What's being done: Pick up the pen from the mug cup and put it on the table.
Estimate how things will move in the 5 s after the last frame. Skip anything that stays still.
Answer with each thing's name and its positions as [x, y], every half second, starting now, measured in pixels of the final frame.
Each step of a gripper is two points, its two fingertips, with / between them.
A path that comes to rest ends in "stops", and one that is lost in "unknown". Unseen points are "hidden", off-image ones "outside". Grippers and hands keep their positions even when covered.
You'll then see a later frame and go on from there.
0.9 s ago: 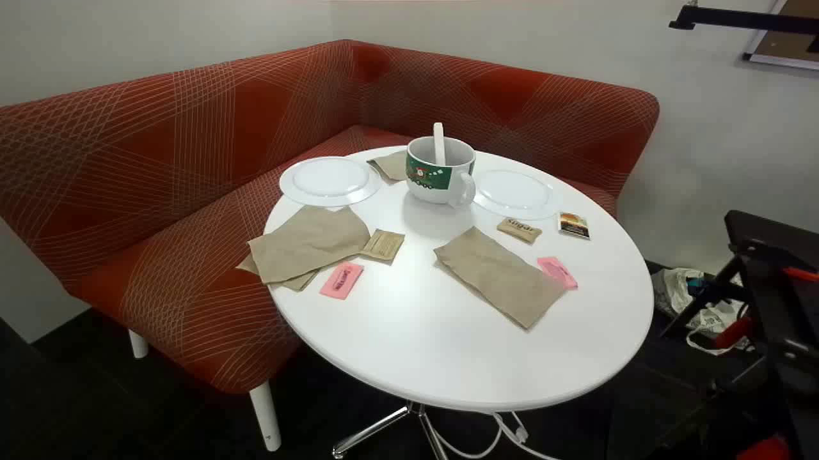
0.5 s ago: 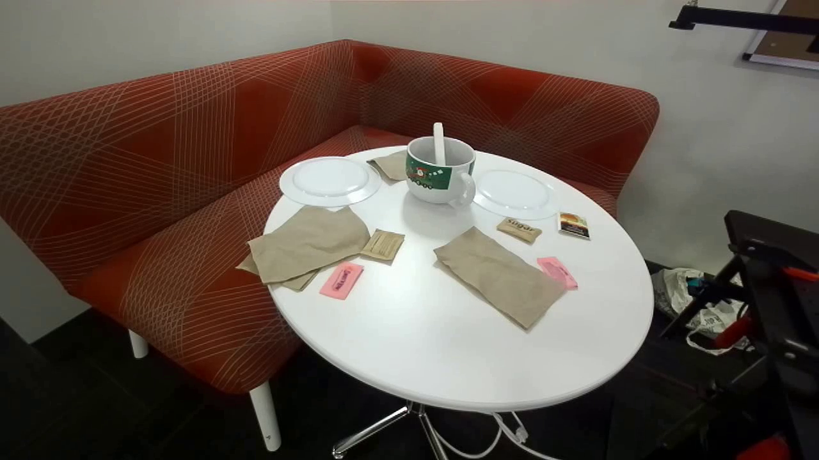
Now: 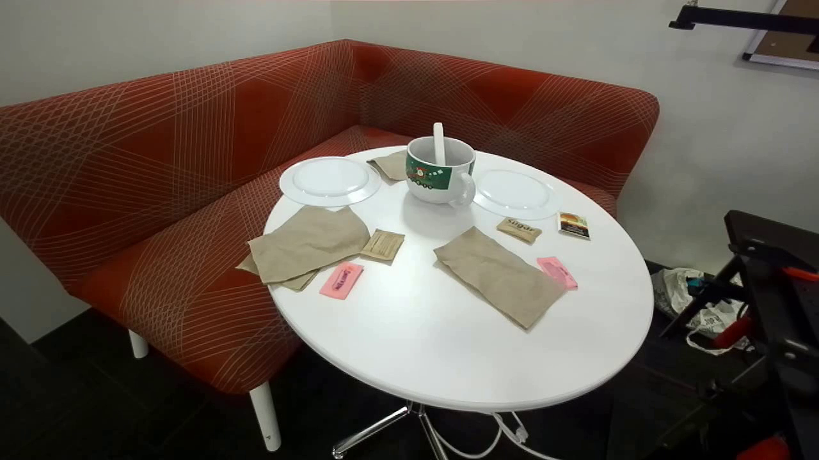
gripper: outside outside outside [568, 36]/[500, 27] [523, 74]/[463, 69] [518, 73]/[458, 68] [487, 93]/[432, 85] [472, 122]/[420, 117] [475, 135]/[429, 132] [473, 145]/[435, 144] [461, 146]/[426, 145]

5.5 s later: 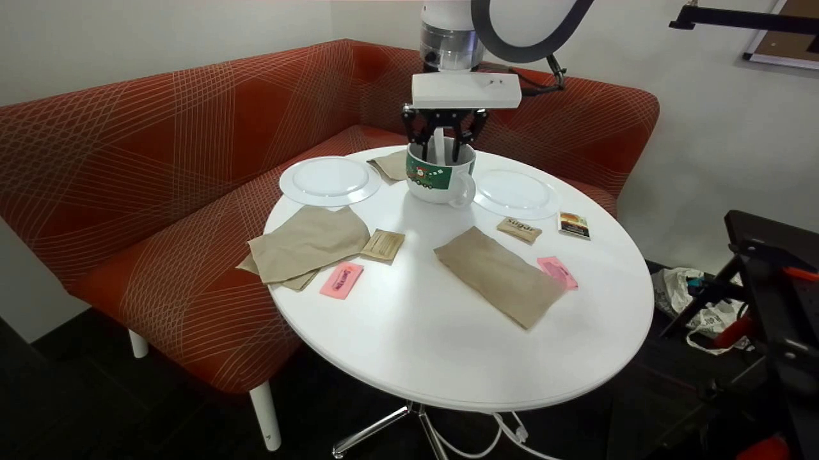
white marker pen with black cap: [440, 158] [438, 152] [435, 145] [437, 119] [442, 82] [434, 128] [452, 188] [452, 229] [453, 270] [447, 276] [440, 282]
gripper: [454, 158]/[426, 159] [442, 161]/[432, 161] [439, 151]/[429, 151] [442, 111]/[432, 111] [444, 79]/[433, 78] [432, 121]/[420, 123] [443, 175]/[433, 178] [458, 224]/[450, 230] [452, 261]/[444, 269] [441, 256]/[419, 275] [434, 222]/[391, 253]

